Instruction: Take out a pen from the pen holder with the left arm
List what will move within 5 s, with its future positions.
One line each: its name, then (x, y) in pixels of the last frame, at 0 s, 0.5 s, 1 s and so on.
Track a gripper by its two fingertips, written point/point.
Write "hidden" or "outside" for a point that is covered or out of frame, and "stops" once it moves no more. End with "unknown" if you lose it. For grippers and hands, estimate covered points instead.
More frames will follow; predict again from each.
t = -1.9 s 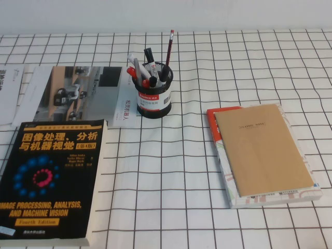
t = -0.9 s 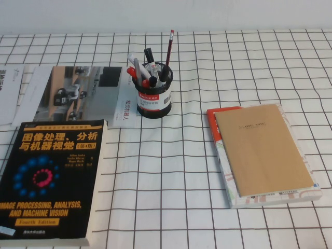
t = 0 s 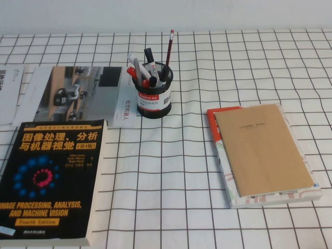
black robot gripper: outside outside outside (80, 67)/(103, 77) (104, 74)/(129, 83) (125, 77)/(149, 88) (142, 65)/(164, 78) (157, 54)/(178, 68) (160, 59)/(178, 68) (163, 61)/(176, 62) (162, 56)/(179, 64)

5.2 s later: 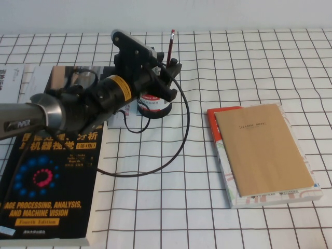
white marker with black cap: hidden hidden hidden (158, 71) (150, 26) (156, 46) (152, 54) (113, 33) (106, 121) (120, 172) (127, 181)
gray pen: hidden hidden hidden (149, 66) (143, 40) (164, 84) stops
black robot gripper: (162, 54)/(180, 65) (164, 54)/(180, 63) (172, 59)/(182, 64) (170, 36)/(178, 42) (160, 0)/(169, 0) (166, 11)/(175, 14) (161, 19)/(171, 23) (115, 3)/(127, 4) (104, 79)/(115, 79) (120, 140)/(130, 139) (125, 152)/(135, 151)

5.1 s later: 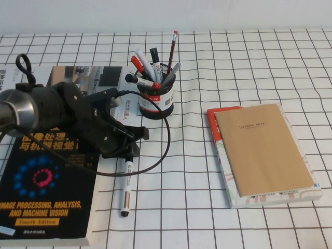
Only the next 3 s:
white marker with black cap: (128, 182) (144, 183) stops
black robot gripper: (126, 154)/(136, 153) (116, 129)/(132, 129) (56, 99)/(77, 95) (29, 103)/(53, 100) (13, 108)/(38, 105) outside outside

